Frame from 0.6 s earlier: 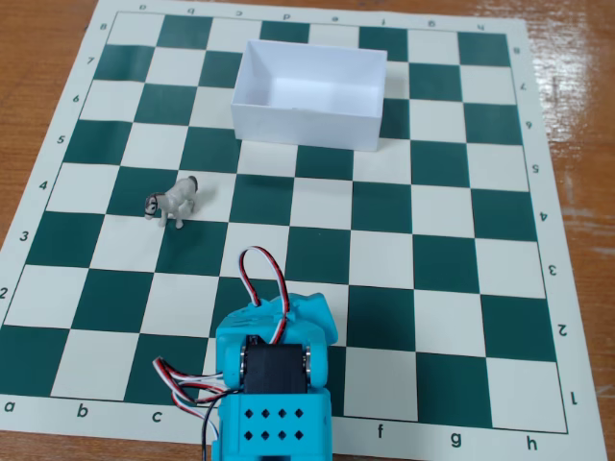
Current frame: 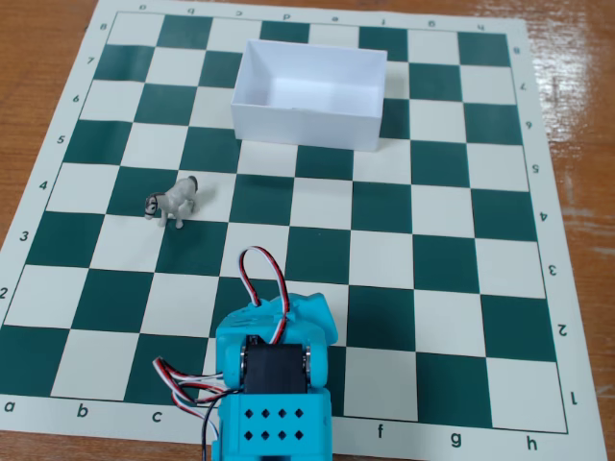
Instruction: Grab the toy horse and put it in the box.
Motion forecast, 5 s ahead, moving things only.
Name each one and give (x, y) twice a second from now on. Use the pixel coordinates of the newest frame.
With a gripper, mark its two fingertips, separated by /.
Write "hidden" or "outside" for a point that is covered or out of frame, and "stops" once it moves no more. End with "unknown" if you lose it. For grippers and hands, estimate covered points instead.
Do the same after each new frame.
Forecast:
gripper: outside outside outside outside outside outside outside (242, 335)/(256, 305) (216, 313)/(229, 285) (215, 318)/(221, 308) (226, 232)/(227, 225)

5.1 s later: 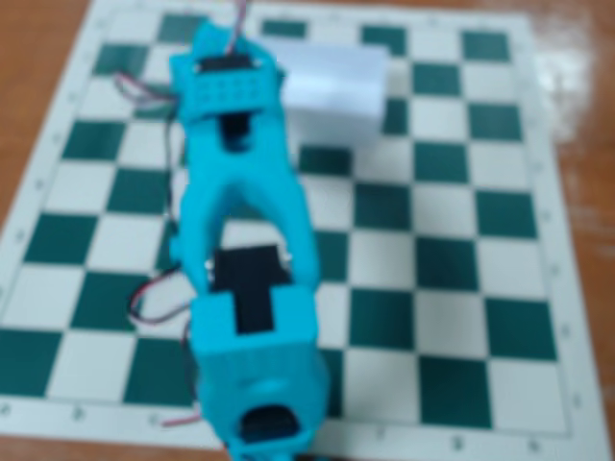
gripper: (242, 190)/(243, 183) (300, 124)/(301, 118) (304, 137)/(309, 110) (291, 284)/(291, 284) (282, 393)/(282, 393) outside outside stops

